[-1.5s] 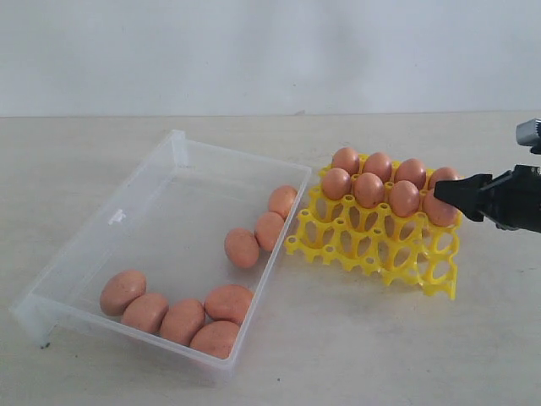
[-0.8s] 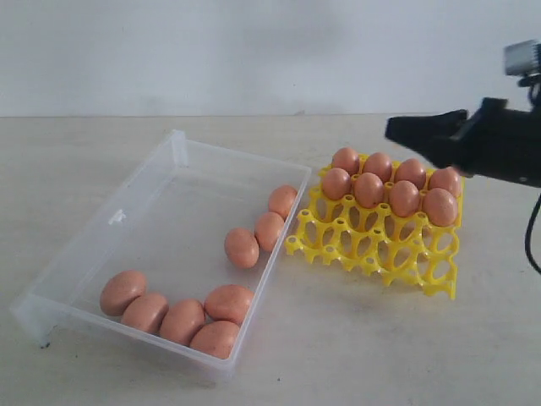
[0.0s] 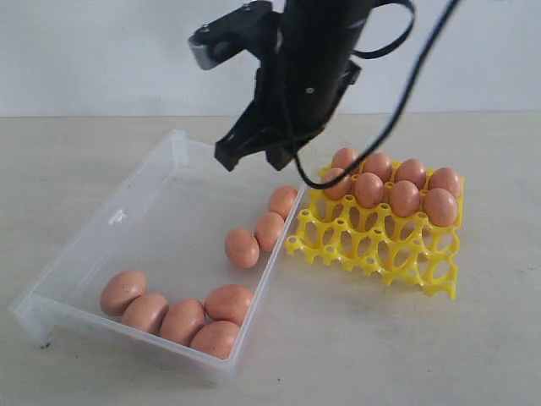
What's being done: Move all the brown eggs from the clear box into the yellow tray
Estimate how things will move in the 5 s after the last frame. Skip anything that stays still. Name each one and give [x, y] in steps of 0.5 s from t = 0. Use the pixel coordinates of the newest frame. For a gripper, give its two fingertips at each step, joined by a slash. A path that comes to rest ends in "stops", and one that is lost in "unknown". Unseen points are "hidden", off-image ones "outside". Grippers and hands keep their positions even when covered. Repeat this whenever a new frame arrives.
brown egg: [242, 248] [243, 249] [243, 250] [244, 251] [210, 197] [224, 97] [324, 98] [339, 178] [328, 189] [320, 188] [323, 197]
robot's right gripper: [272, 162]/[273, 161] [208, 235]/[249, 215] [209, 257]/[249, 237] [224, 271]/[254, 255] [188, 214]/[221, 201] [88, 104]/[134, 88] [367, 70]/[400, 78] [325, 192]/[340, 187] [307, 178]/[327, 161] [301, 197]/[319, 179] [308, 199]/[327, 181]

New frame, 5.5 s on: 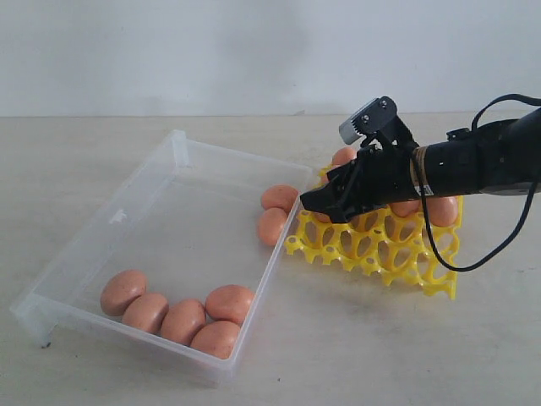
brown egg: [229, 304] [229, 304] [229, 304] [229, 304] [229, 304] [231, 304] [235, 292] [237, 288] [237, 290] [228, 273] [244, 210]
robot's right gripper: [304, 201]/[329, 178] [287, 159]/[314, 140] [150, 189]/[153, 187] [244, 114]/[245, 114] [222, 285]/[223, 284] [201, 310]/[219, 267] [207, 308]/[227, 274] [206, 296]/[224, 268] [209, 314]/[239, 269] [233, 307]/[257, 277] [94, 154]/[140, 146]

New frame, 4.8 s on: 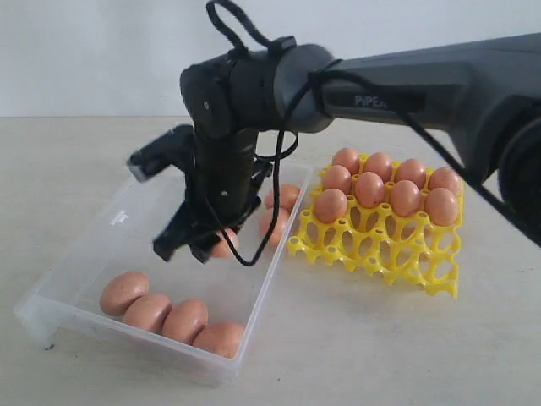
brown egg: [219, 241] [281, 163] [343, 85] [346, 142] [356, 193] [362, 208] [364, 213] stops
robot's right gripper: [198, 258]/[227, 232] [141, 85]/[196, 83] [325, 49]/[340, 64] [330, 164]/[344, 162] [345, 205]/[364, 196] [346, 204]/[366, 197] [340, 198]/[363, 190] [325, 58]/[344, 54] [256, 147]/[256, 147] [268, 186]/[269, 186] [231, 212]/[268, 188]

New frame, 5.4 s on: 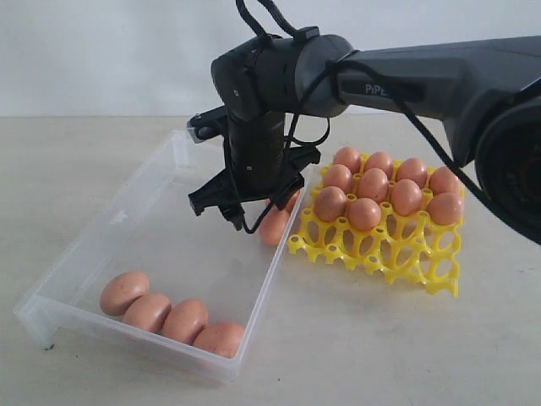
brown egg: [275, 226] [267, 239] [268, 242] [191, 188] [171, 142] [376, 126] [423, 176] [408, 209] [405, 206] [405, 219] [406, 222]
robot's right gripper: [237, 224]/[278, 205] [246, 242]/[285, 224] [248, 249]/[280, 233] [142, 240]/[177, 228] [106, 111]/[152, 104] [425, 12]/[441, 40] [394, 189]/[411, 190] [394, 198]/[417, 195] [384, 190]/[406, 186] [380, 191]/[405, 184] [370, 153]/[393, 152]

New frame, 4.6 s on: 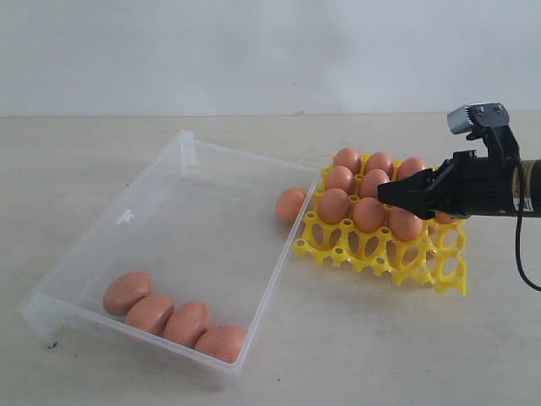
brown egg: [128, 293] [128, 293] [128, 293] [128, 293] [128, 293] [128, 293] [128, 293] [128, 293] [127, 295] [126, 284] [118, 250]
robot's right gripper: [380, 191]/[405, 184] [367, 117]/[387, 118] [149, 187]/[178, 159] [209, 102]/[236, 70] [250, 160]/[271, 129] [199, 255]/[211, 223] [152, 267]/[145, 233] [110, 284]/[105, 249] [120, 306]/[114, 255] [122, 311]/[122, 257] [113, 288]/[129, 255]

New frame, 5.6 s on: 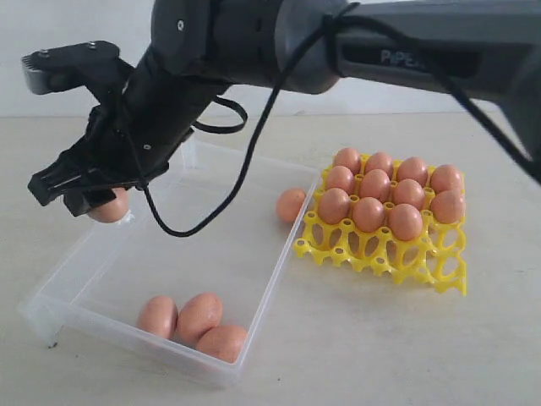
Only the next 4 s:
brown egg: [107, 203] [416, 78] [472, 185] [455, 211] [449, 221] [447, 225] stops
robot's right gripper: [68, 206]/[110, 187] [388, 69]/[431, 81] [452, 165]/[476, 164] [434, 217]/[460, 212] [433, 215]/[460, 209] [428, 213]/[461, 208] [421, 184]/[445, 193] [449, 94]/[454, 94] [340, 112]/[340, 112]

